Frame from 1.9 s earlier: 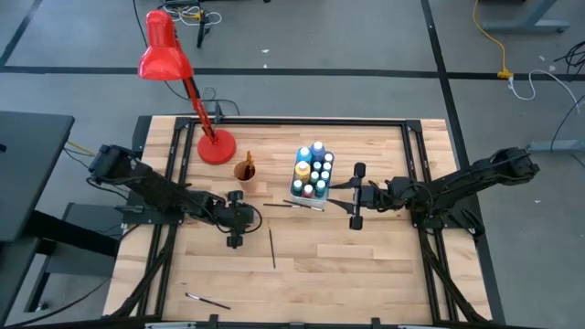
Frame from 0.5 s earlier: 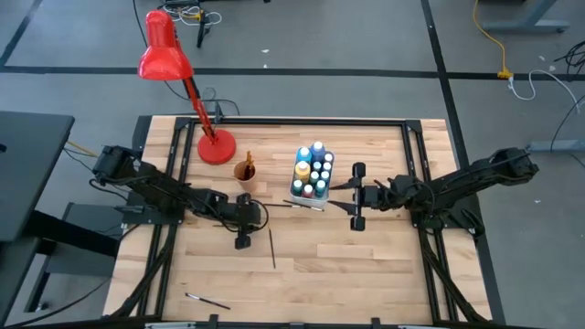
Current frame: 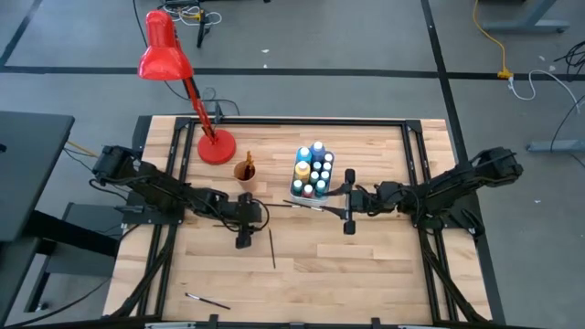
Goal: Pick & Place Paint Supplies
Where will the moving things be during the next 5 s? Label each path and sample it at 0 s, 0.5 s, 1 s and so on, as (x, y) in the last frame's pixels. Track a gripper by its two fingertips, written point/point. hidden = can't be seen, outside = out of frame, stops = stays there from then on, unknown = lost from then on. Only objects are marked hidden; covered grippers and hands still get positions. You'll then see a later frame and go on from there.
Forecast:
thin dark paintbrush: (236, 226) (236, 226) (236, 226) (236, 226) (236, 226) (236, 226) (238, 225) (247, 217) (255, 193) hidden hidden
robot's left gripper: (261, 222)/(260, 230) (260, 224)/(260, 229) (258, 226)/(257, 231) (255, 225)/(255, 231) (258, 224)/(258, 229) (259, 226)/(259, 230) (255, 229)/(255, 230) (267, 226)/(267, 226) (266, 190)/(266, 190) (254, 163)/(254, 163) (252, 164)/(252, 164)

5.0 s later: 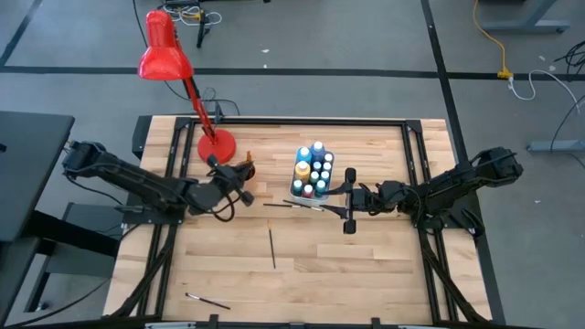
black paintbrush with silver ferrule: (303, 206) (303, 206) (303, 206) (303, 206) (303, 206) (303, 206) (302, 211) (296, 219) (285, 224) (276, 226) (275, 216)
black paintbrush with silver ferrule: (284, 206) (284, 206) (284, 206) (284, 206) (284, 206) (284, 206) (279, 218) (266, 240) (252, 244) (239, 247) (234, 247)
paintbrush with yellow bristles: (271, 244) (271, 244) (271, 244) (271, 244) (271, 244) (271, 244) (270, 245) (261, 248) (245, 251) (232, 254) (227, 255)
robot's left gripper: (252, 164)/(252, 164) (249, 171)/(250, 172) (250, 169)/(254, 174) (255, 167)/(259, 173) (255, 167)/(259, 173) (255, 167)/(259, 173) (255, 167)/(259, 173) (266, 183)/(268, 190) (276, 212)/(276, 219) (278, 216)/(279, 224) (281, 213)/(281, 221)
robot's right gripper: (319, 205)/(320, 194) (319, 205)/(320, 194) (321, 218)/(319, 207) (326, 227)/(326, 217) (324, 218)/(326, 209) (323, 214)/(325, 206) (323, 212)/(324, 211) (315, 219)/(315, 219) (301, 223)/(301, 223) (296, 220)/(296, 220) (295, 207)/(295, 207)

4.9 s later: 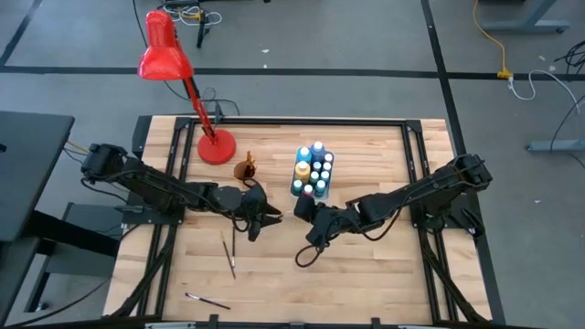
black paintbrush with silver ferrule: (275, 218) (277, 209) (273, 203) (267, 195) (266, 192) (267, 190) (269, 189) (267, 188) (269, 187) (267, 187) (261, 189)
robot's left gripper: (280, 214)/(281, 222) (281, 209)/(282, 213) (281, 208)/(281, 209) (272, 194)/(272, 195) (270, 190)/(270, 192) (270, 189)/(271, 190) (271, 187)/(271, 188) (270, 186)/(271, 187) (274, 183)/(274, 184) (274, 182)/(275, 187) (274, 185)/(276, 191)
robot's right gripper: (295, 210)/(295, 210) (293, 206)/(293, 206) (292, 202)/(291, 199) (287, 190)/(288, 187) (275, 187)/(275, 183) (274, 188)/(274, 185) (275, 189)/(275, 187) (275, 194)/(275, 184) (273, 188)/(273, 180) (273, 186)/(273, 185) (270, 185)/(270, 184)

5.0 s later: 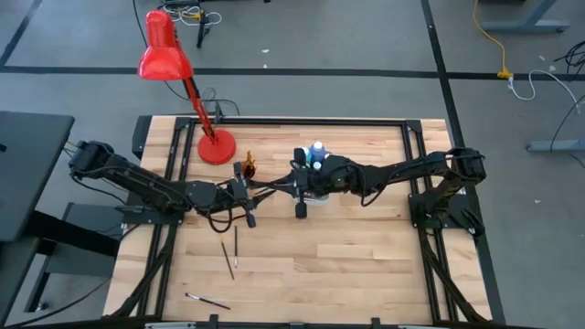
black paintbrush with silver ferrule: (261, 189) (262, 187) (263, 186) (250, 166) stops
robot's left gripper: (274, 185)/(276, 191) (274, 185)/(275, 187) (273, 180)/(273, 182) (254, 160)/(255, 161) (250, 160)/(252, 162) (249, 159)/(252, 162) (259, 174)/(261, 179) (255, 222)/(253, 233) (223, 274)/(223, 283) (187, 289)/(187, 299) (183, 290)/(182, 301)
robot's right gripper: (270, 185)/(270, 184) (269, 186)/(269, 184) (270, 191)/(269, 183) (277, 197)/(276, 185) (277, 204)/(276, 192) (277, 204)/(276, 192) (280, 212)/(277, 200) (280, 215)/(278, 203) (281, 216)/(279, 204) (284, 220)/(280, 208) (284, 220)/(280, 209)

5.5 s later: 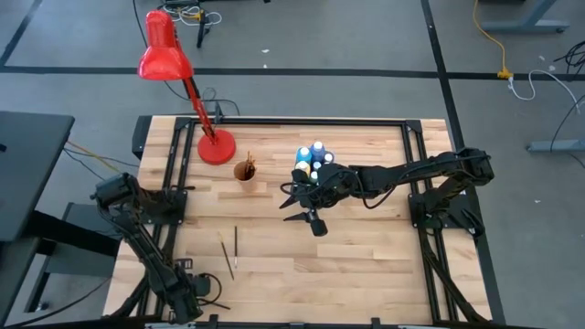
black paintbrush with brown bristles: (207, 302) (207, 302) (207, 302) (207, 302) (207, 302) (216, 291) (232, 270) (247, 250) (260, 241) (272, 235) (275, 230)
robot's left gripper: (183, 291)/(182, 301) (185, 292)/(185, 293) (184, 292)/(184, 294) (187, 290)/(186, 300) (190, 288)/(189, 295) (189, 291)/(189, 291) (201, 266)/(201, 266) (236, 227)/(236, 227) (253, 217)/(253, 217) (264, 209)/(264, 209) (267, 215)/(266, 216)
robot's right gripper: (284, 220)/(281, 209) (284, 220)/(281, 209) (284, 220)/(281, 209) (284, 220)/(281, 209) (284, 220)/(281, 209) (284, 220)/(281, 209) (283, 219)/(279, 208) (275, 229)/(273, 220) (264, 232)/(262, 224) (263, 230)/(261, 223) (264, 229)/(264, 228)

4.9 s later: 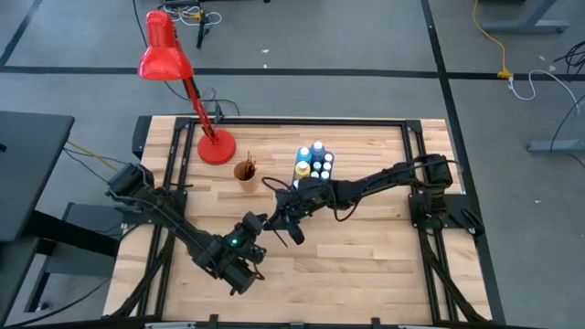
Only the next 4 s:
black paintbrush with brown bristles: (275, 232) (276, 219) (277, 206) (274, 200) (272, 196) (272, 194) (272, 191) stops
robot's left gripper: (266, 214)/(266, 215) (262, 209)/(262, 213) (239, 191)/(242, 197) (266, 224)/(266, 231) (262, 194)/(263, 202) (276, 195)/(277, 202) (278, 188)/(278, 195) (278, 186)/(278, 189) (278, 187)/(278, 188)
robot's right gripper: (264, 228)/(263, 227) (267, 220)/(267, 220) (272, 206)/(272, 205) (269, 197)/(269, 196) (268, 195)/(268, 194) (268, 192)/(268, 191) (268, 189)/(268, 188) stops

